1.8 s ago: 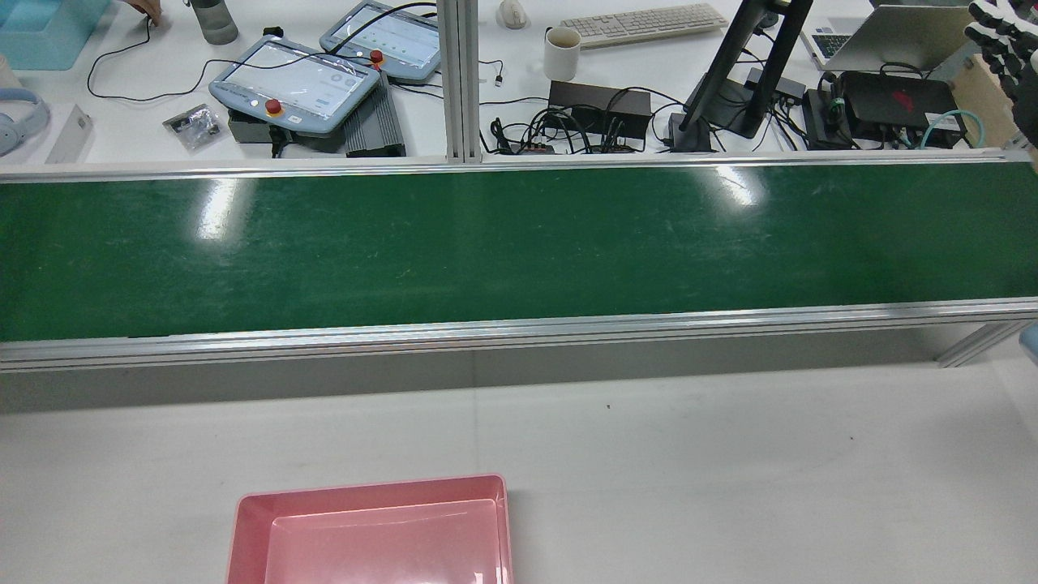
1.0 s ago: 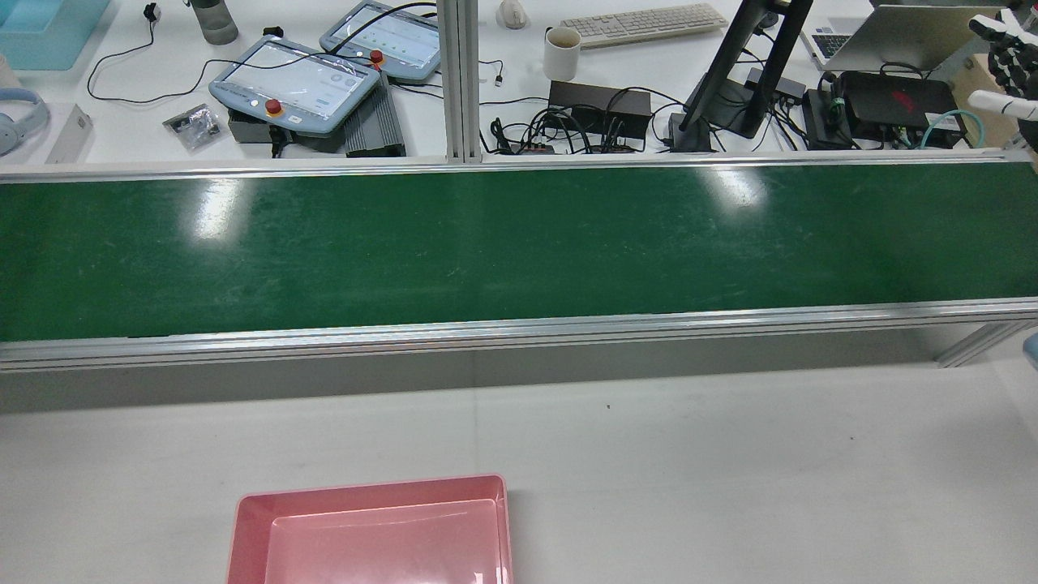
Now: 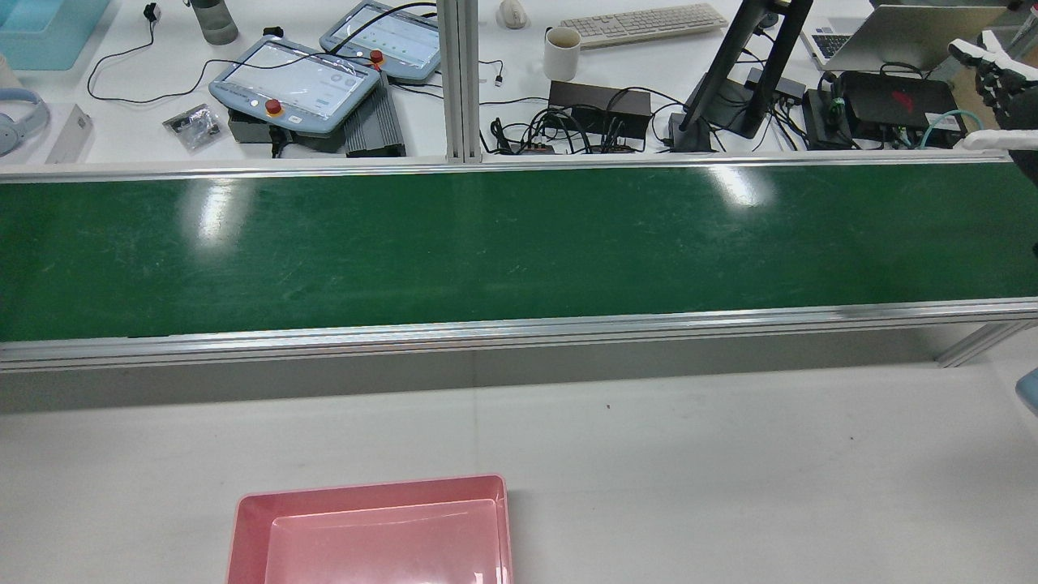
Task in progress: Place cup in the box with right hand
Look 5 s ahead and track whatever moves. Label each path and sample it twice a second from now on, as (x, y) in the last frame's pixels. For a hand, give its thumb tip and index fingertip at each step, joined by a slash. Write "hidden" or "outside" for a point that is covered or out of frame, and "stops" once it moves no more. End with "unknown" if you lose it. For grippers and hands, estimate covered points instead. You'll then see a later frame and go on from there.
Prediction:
light blue plastic cup: hidden hidden hidden (7, 229) (24, 223) (49, 221) (78, 219) (111, 218) (145, 217) (179, 216) (212, 215)
right robot hand: (957, 144)/(950, 45) (920, 151)/(916, 66) (890, 158)/(888, 82) (885, 156)/(879, 79) (884, 151)/(879, 75) (884, 152)/(878, 76) (881, 152)/(876, 78) (881, 152)/(876, 77) (881, 152)/(876, 76) (876, 151)/(872, 80) (872, 149)/(868, 85)

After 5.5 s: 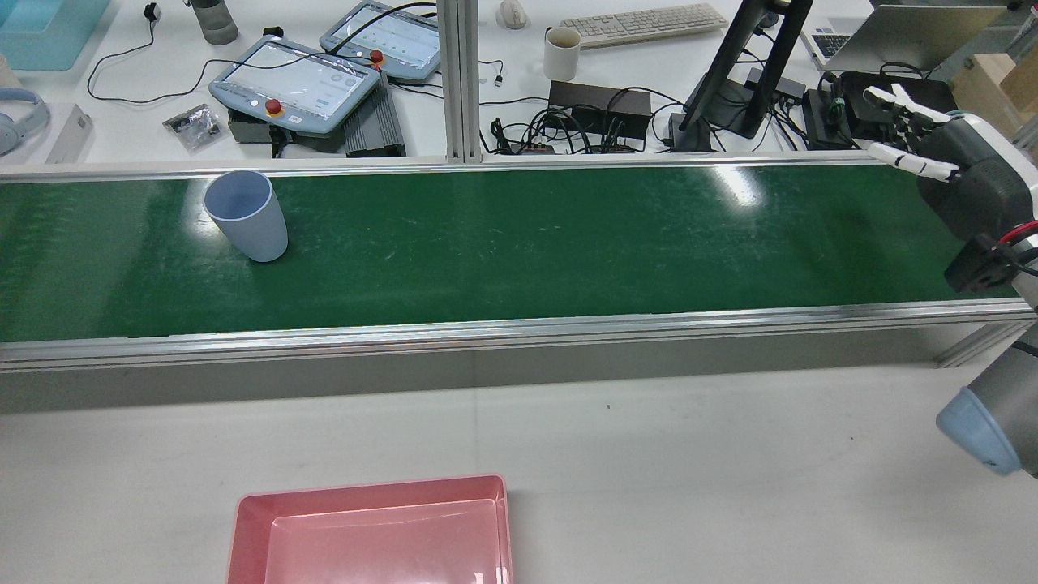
light blue plastic cup: (247, 214) (278, 213) (311, 211) (344, 211) (376, 210) (407, 209) (441, 208) (473, 207) (505, 206) (536, 205) (567, 204)
right robot hand: (868, 148)/(864, 89) (865, 170)/(856, 90) (859, 178)/(847, 83) (857, 175)/(843, 78) (856, 171)/(842, 75) (850, 164)/(836, 71) (834, 161)/(823, 70) (793, 173)/(786, 84) (759, 188)/(753, 98) (742, 200)/(735, 109) (730, 208)/(723, 117)

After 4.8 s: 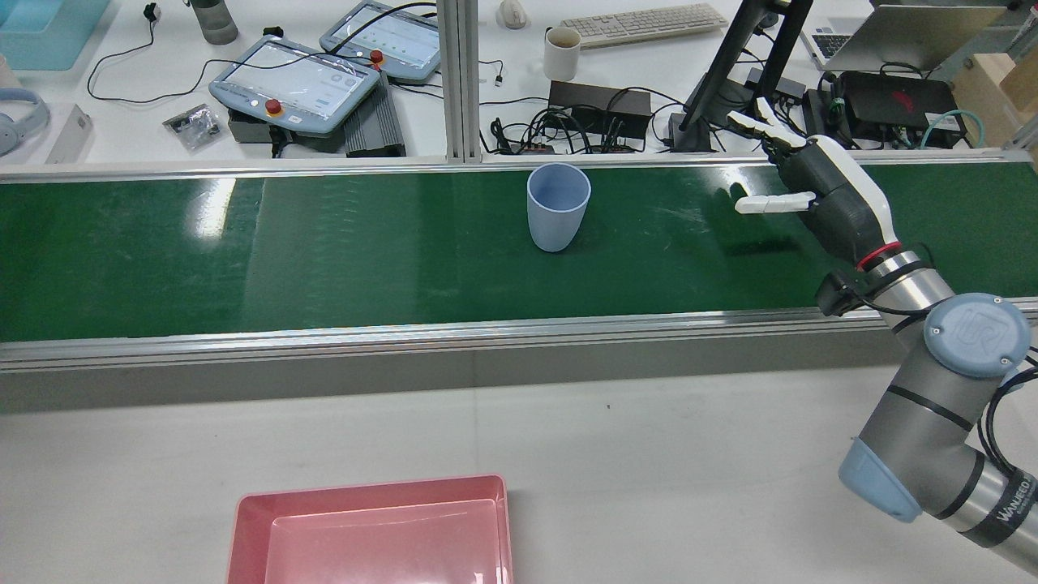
light blue plastic cup: (556, 204) (586, 204) (618, 204) (649, 203) (677, 202) (707, 201) (737, 182) (768, 157) (736, 171) (671, 206) (607, 247)
right robot hand: (735, 204)/(728, 114) (721, 213)/(715, 124) (714, 218)/(707, 129) (707, 223)/(699, 134) (704, 224)/(696, 136) (702, 224)/(697, 136) (717, 198)/(707, 123) (737, 162)/(720, 104) (701, 177)/(679, 111) (635, 220)/(610, 131) (571, 270)/(540, 163)

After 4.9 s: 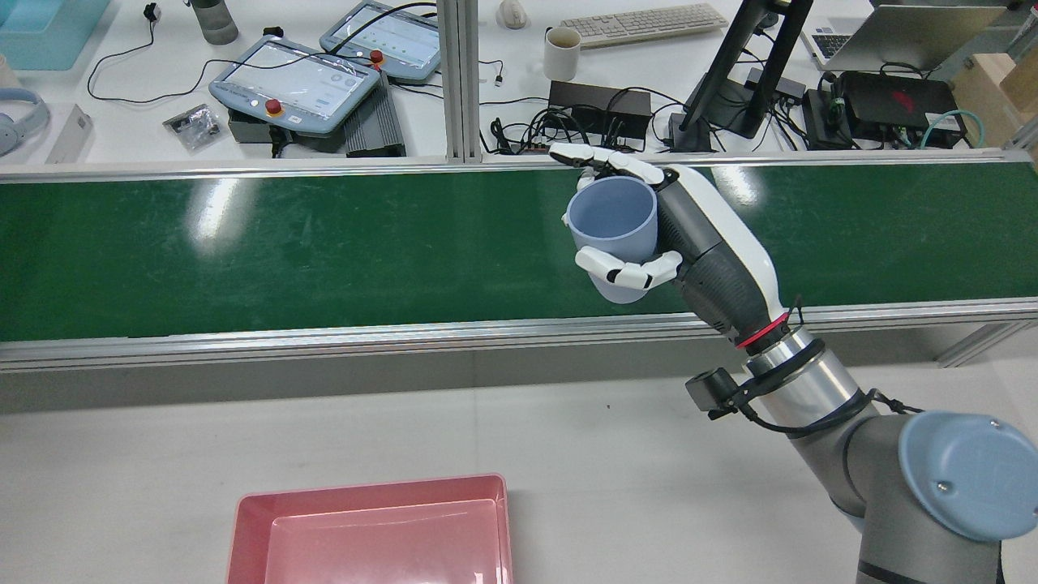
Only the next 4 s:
light blue plastic cup: (615, 237) (558, 315) (509, 414) (468, 501) (446, 537) (420, 559) (392, 582) hidden hidden
right robot hand: (577, 256)/(550, 149) (527, 361)/(475, 257) (482, 468)/(420, 362) (455, 555)/(375, 448) (477, 581)/(349, 474) (482, 582)/(347, 485) (483, 576)/(365, 436) (621, 313)/(570, 171) (797, 145)/(790, 33)

